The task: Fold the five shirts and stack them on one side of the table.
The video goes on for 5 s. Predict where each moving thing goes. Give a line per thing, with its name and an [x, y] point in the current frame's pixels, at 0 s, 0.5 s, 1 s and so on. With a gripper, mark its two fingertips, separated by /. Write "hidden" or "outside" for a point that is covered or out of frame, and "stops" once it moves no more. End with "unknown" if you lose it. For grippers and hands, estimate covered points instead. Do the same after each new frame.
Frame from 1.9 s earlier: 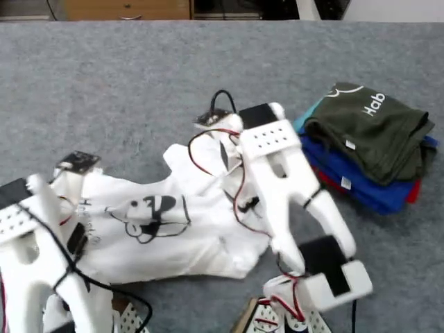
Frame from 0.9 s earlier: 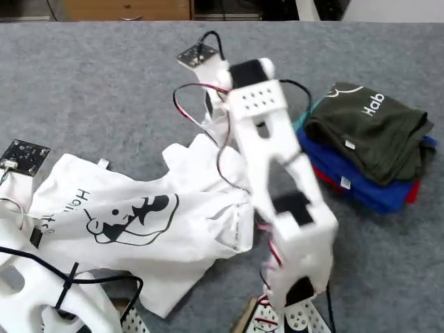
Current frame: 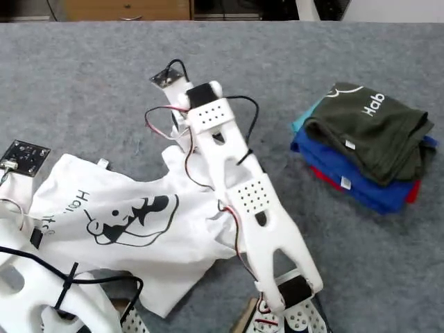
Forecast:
white T-shirt with panda print: [146, 221] [146, 221] [151, 213] [151, 211] [152, 209] [153, 208] [153, 208] [153, 208] [152, 207] [150, 204] [147, 200]
left gripper: [43, 243]/[39, 247] [43, 243]/[39, 247] [43, 233]/[29, 239] [56, 193]/[37, 203] [68, 153]/[45, 166] [84, 133]/[59, 149] [100, 142]/[80, 156] [105, 147]/[93, 154] [108, 147]/[101, 150] [101, 127]/[88, 137] [93, 107]/[75, 124]
right gripper: [194, 153]/[207, 146] [203, 144]/[207, 142] [223, 116]/[228, 114] [226, 115]/[231, 113] [229, 113]/[234, 112] stops

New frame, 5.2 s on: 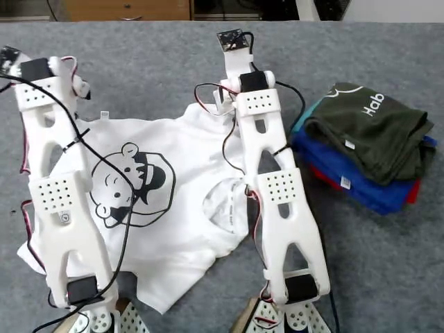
white T-shirt with panda print: [146, 199] [146, 200] [145, 199] [145, 199] [145, 199] [145, 199] [144, 197] [148, 163] [167, 116] [195, 143] [195, 172]
left gripper: [90, 99]/[69, 119] [98, 139]/[86, 142] [84, 125]/[71, 132] [68, 111]/[49, 125] [84, 116]/[67, 129] [82, 122]/[69, 133] [68, 122]/[63, 125] [32, 79]/[28, 82] [5, 64]/[1, 67] [2, 160]/[0, 164] [2, 198]/[0, 202]
right gripper: [230, 114]/[234, 113] [230, 114]/[234, 113] [230, 114]/[234, 113] [230, 114]/[234, 113] [230, 114]/[234, 113] [230, 114]/[234, 113] [229, 109]/[234, 107] [238, 61]/[245, 60] [267, 1]/[277, 1] [320, 12]/[334, 9] [338, 34]/[353, 30]

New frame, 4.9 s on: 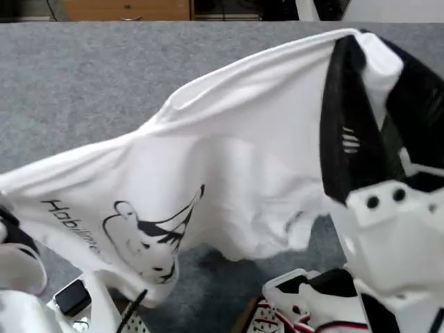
white T-shirt with panda print: [198, 173] [183, 166] [169, 160] [154, 153] [154, 145] [154, 137] [158, 164] [161, 186] [163, 189] [164, 192] [164, 194]
left gripper: [2, 203]/[0, 207] [3, 179]/[0, 183] [4, 155]/[0, 159] [6, 132]/[0, 135] [17, 124]/[11, 127] [28, 117]/[22, 119] [42, 144]/[37, 147] [56, 171]/[50, 174] [66, 193]/[60, 196] [75, 215]/[69, 218] [87, 230]/[69, 237]
right gripper: [349, 36]/[364, 32] [292, 24]/[306, 21] [236, 12]/[248, 11] [179, 0]/[190, 0] [180, 1]/[190, 0] [182, 2]/[190, 0] [194, 62]/[201, 59] [206, 117]/[212, 114] [213, 155]/[219, 151] [221, 193]/[226, 188] [229, 228]/[238, 215]

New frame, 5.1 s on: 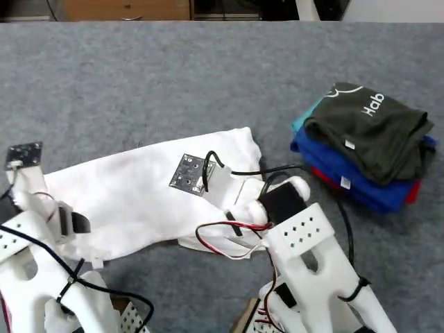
left gripper: [90, 227]/[61, 237] [60, 191]/[40, 200] [64, 175]/[46, 183] [57, 158]/[40, 171] [55, 149]/[37, 163] [64, 177]/[49, 187] [67, 192]/[54, 199] [66, 197]/[55, 203] [65, 203]/[55, 207] [64, 197]/[54, 201] [62, 187]/[52, 193]
right gripper: [230, 232]/[243, 212] [221, 185]/[237, 171] [222, 144]/[240, 136] [226, 133]/[243, 126] [233, 122]/[250, 116] [218, 156]/[235, 149] [208, 186]/[224, 178] [203, 213]/[215, 206] [197, 240]/[206, 233] [207, 216]/[217, 209] [219, 180]/[233, 172]

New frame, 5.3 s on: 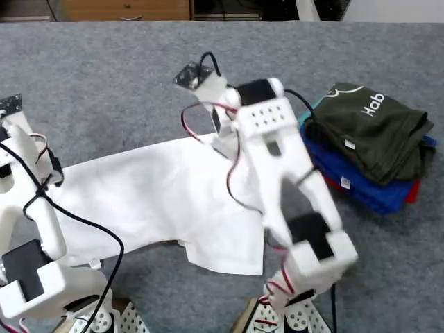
white T-shirt with panda print: [165, 198] [159, 196] [152, 193] [148, 192] [147, 191] [148, 189] [150, 183] [151, 181] [151, 181] [139, 180] [133, 179]
left gripper: [61, 182]/[51, 187] [61, 174]/[51, 180] [61, 166]/[51, 172] [62, 160]/[49, 168] [65, 160]/[44, 169] [68, 161]/[40, 171] [66, 161]/[40, 170] [61, 158]/[40, 168] [55, 161]/[31, 171] [44, 156]/[31, 164] [33, 155]/[23, 165]
right gripper: [227, 158]/[243, 149] [227, 149]/[242, 142] [226, 141]/[241, 134] [227, 135]/[241, 130] [229, 143]/[240, 138] [229, 150]/[237, 147] [229, 138]/[235, 135] [224, 134]/[236, 130] [233, 131]/[250, 125] [236, 130]/[254, 123] [217, 158]/[234, 149]

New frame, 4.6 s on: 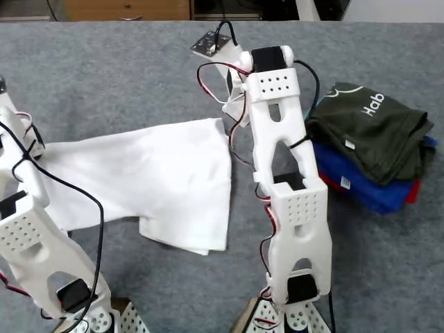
white T-shirt with panda print: [137, 180] [132, 179] [127, 179] [123, 178] [123, 178] [123, 178] [123, 179] [121, 177] [117, 173] stops
left gripper: [42, 154]/[32, 162] [31, 155]/[21, 165] [20, 157]/[9, 168] [6, 163]/[0, 175] outside outside outside outside outside outside outside
right gripper: [237, 130]/[255, 123] [213, 165]/[229, 156] [188, 200]/[204, 188] [162, 234]/[176, 220] [144, 251]/[157, 234] [143, 250]/[153, 238] [141, 233]/[148, 226] [140, 206]/[144, 202] [139, 172]/[144, 168] [139, 156]/[147, 149] [136, 153]/[149, 141]

